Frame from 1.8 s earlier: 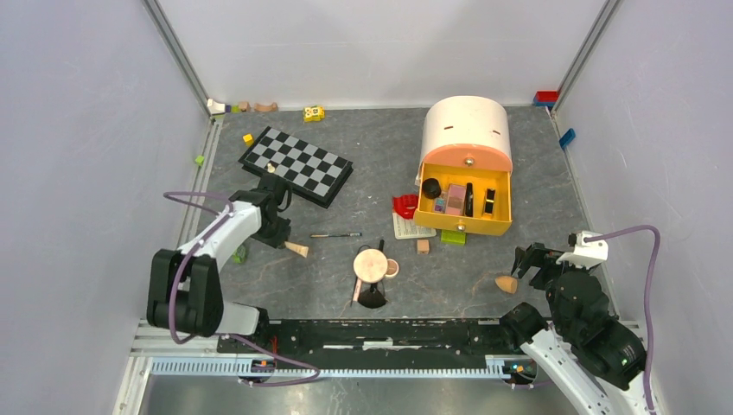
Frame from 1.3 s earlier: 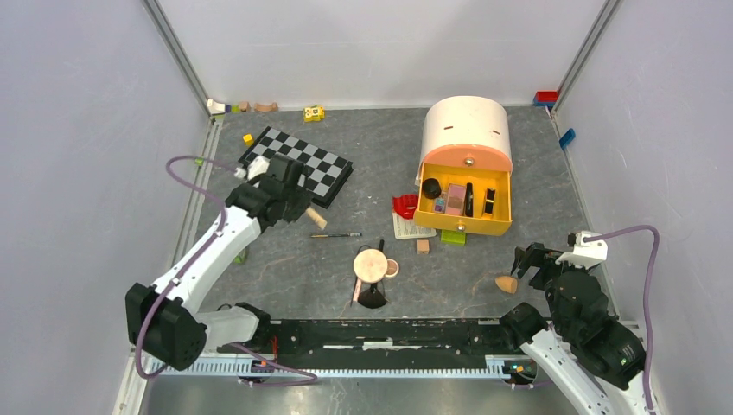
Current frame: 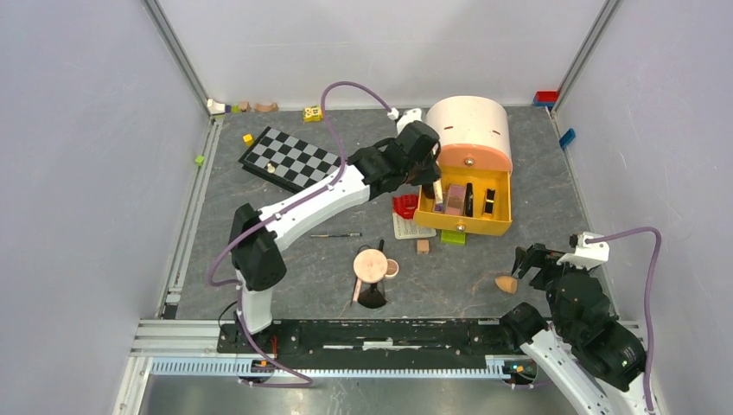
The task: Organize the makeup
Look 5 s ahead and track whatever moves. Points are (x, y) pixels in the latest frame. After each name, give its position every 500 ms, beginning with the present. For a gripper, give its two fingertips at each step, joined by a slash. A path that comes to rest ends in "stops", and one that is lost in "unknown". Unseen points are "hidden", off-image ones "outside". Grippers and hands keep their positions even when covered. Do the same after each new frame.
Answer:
beige foundation tube: (438, 190) (450, 196) (453, 200) (447, 202) stops
large round peach compact: (370, 265) (370, 265) (370, 265) (370, 265) (370, 265) (370, 265) (370, 265) (370, 265) (367, 266) (355, 265) (341, 264)
robot's left gripper: (436, 174)/(439, 173) (453, 181)/(456, 181) (454, 190)/(457, 190) (447, 192)/(455, 193) (442, 191)/(457, 192) (438, 167)/(456, 168) (368, 217)/(384, 218) (390, 257)/(400, 259) (390, 265)/(397, 266) (377, 262)/(384, 264) (361, 261)/(369, 262)

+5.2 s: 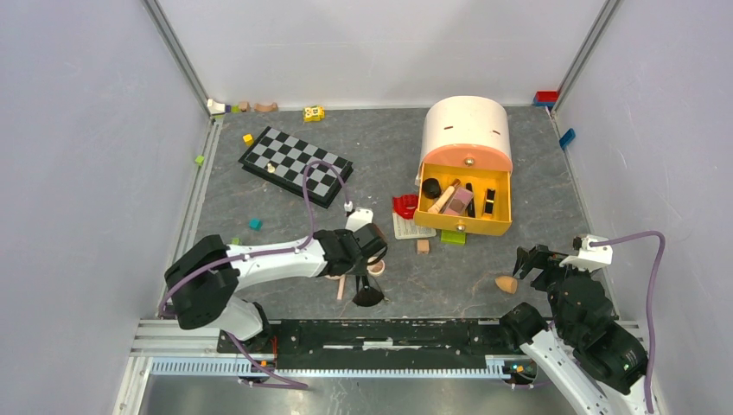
robot's left gripper: (352, 263)/(361, 264) (362, 254)/(378, 257) (364, 257)/(388, 262) (367, 257)/(390, 262) (371, 260)/(388, 264) (370, 261)/(389, 266) (370, 266)/(390, 272) (367, 266)/(384, 271) (389, 217)/(407, 222) (440, 192)/(458, 198) (472, 190)/(490, 197)

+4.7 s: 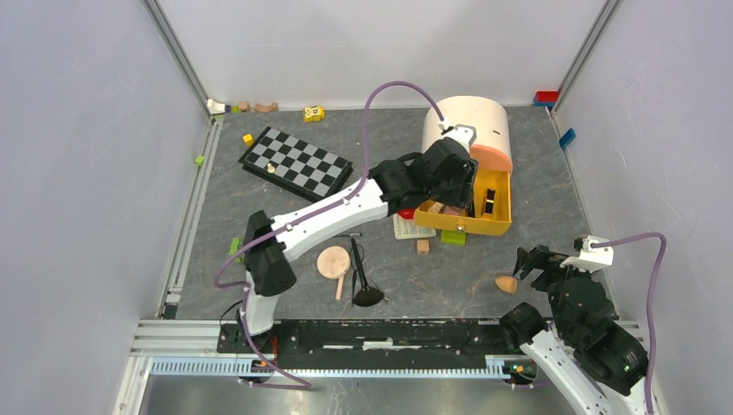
robot's left gripper: (454, 191)/(472, 197) (475, 193)/(493, 200) (482, 195)/(499, 201) (478, 198)/(498, 206) (476, 197)/(501, 206) (481, 172)/(508, 181) (403, 190)/(432, 198) (343, 230)/(369, 227) (373, 231)/(389, 228) (389, 237)/(399, 235) (392, 240)/(401, 238)
robot's right gripper: (520, 247)/(555, 254) (520, 247)/(555, 254) (520, 247)/(555, 254) (520, 247)/(555, 254) (520, 247)/(555, 254) (520, 245)/(556, 252) (504, 214)/(542, 219) (464, 189)/(493, 193) (455, 179)/(484, 187) (458, 177)/(487, 186) (470, 181)/(500, 191)

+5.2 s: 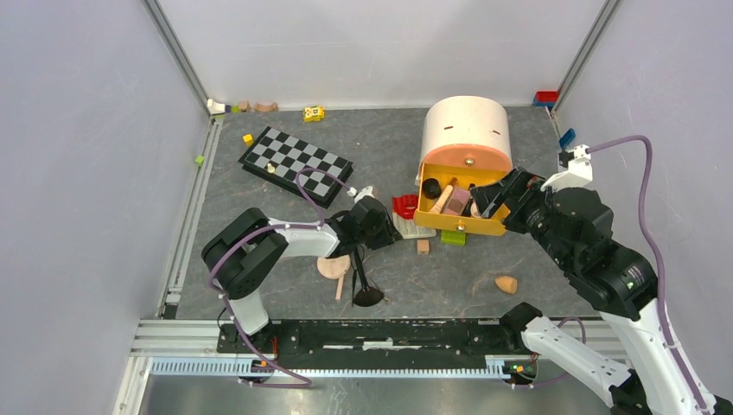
flat cream printed packet: (413, 226) (416, 225) (418, 224) (418, 224) (418, 224) (418, 224) (414, 227) (397, 235) (381, 241) (374, 243) (374, 243)
red curved plastic piece: (407, 206) (407, 206) (407, 206) (407, 206) (407, 206) (408, 206) (407, 207) (397, 209) (392, 209) stops
robot's left gripper: (394, 240)/(402, 238) (397, 234)/(402, 232) (400, 233)/(400, 233) (388, 236)/(388, 236) (395, 233)/(395, 232) (411, 226)/(411, 226) (400, 228)/(400, 228) (378, 238)/(378, 238) (355, 249)/(355, 249) (353, 244)/(353, 244) (352, 241)/(352, 241)
robot's right gripper: (474, 188)/(505, 199) (478, 192)/(509, 203) (479, 193)/(510, 204) (479, 197)/(510, 207) (481, 199)/(512, 209) (481, 201)/(512, 211) (481, 201)/(512, 212) (481, 202)/(512, 213) (469, 217)/(501, 217) (440, 227)/(460, 220) (416, 237)/(431, 230)

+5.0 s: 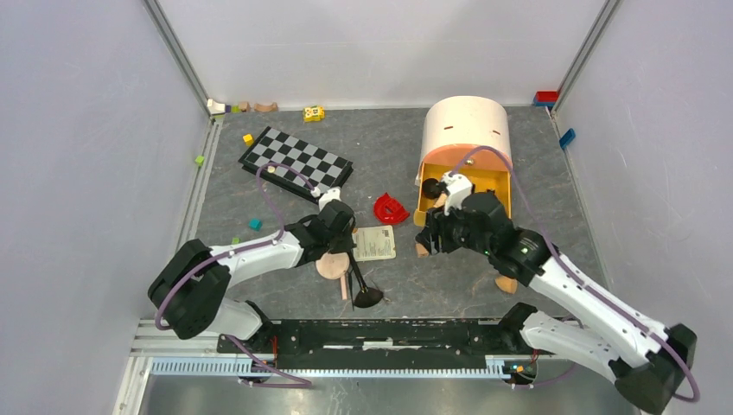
robot's left gripper: (352, 241)/(352, 241) (359, 240)/(359, 240) (364, 258)/(364, 258) (361, 263)/(361, 263) (351, 265)/(357, 264) (361, 264)/(370, 261) (364, 268)/(372, 263) (367, 265)/(375, 259) (372, 262)/(377, 256) (373, 259)/(373, 259) (363, 246)/(363, 246)
robot's right gripper: (417, 237)/(431, 230) (397, 224)/(398, 223) (393, 228)/(393, 228) (393, 229)/(393, 229) (394, 223)/(394, 223) (394, 223)/(394, 223) (394, 223)/(394, 223) (394, 223)/(394, 223) (394, 223)/(394, 223) (395, 223)/(395, 223) (386, 184)/(398, 177)

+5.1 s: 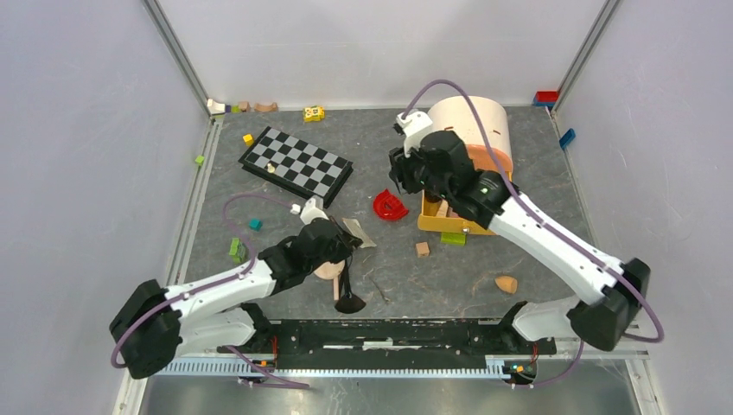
flat cream printed packet: (356, 234) (369, 195) (430, 197) (474, 197) (487, 197) (488, 201) (484, 203) (483, 203) (483, 203) hidden hidden
robot's left gripper: (361, 240)/(361, 240) (364, 209)/(364, 209) (425, 207)/(425, 207) (469, 213)/(469, 213) (484, 207)/(484, 207) (475, 205)/(480, 206) (449, 189)/(466, 192) (317, 196)/(338, 194) (281, 210)/(302, 204) (289, 214)/(310, 208) (292, 219)/(314, 213)
robot's right gripper: (393, 172)/(406, 165) (452, 198)/(468, 192) (518, 213)/(541, 216) (542, 227)/(564, 233) (544, 230)/(566, 236) (543, 231)/(565, 237) (541, 231)/(567, 237) (496, 225)/(524, 221) (458, 219)/(485, 211) (445, 216)/(474, 208) (446, 213)/(481, 204)

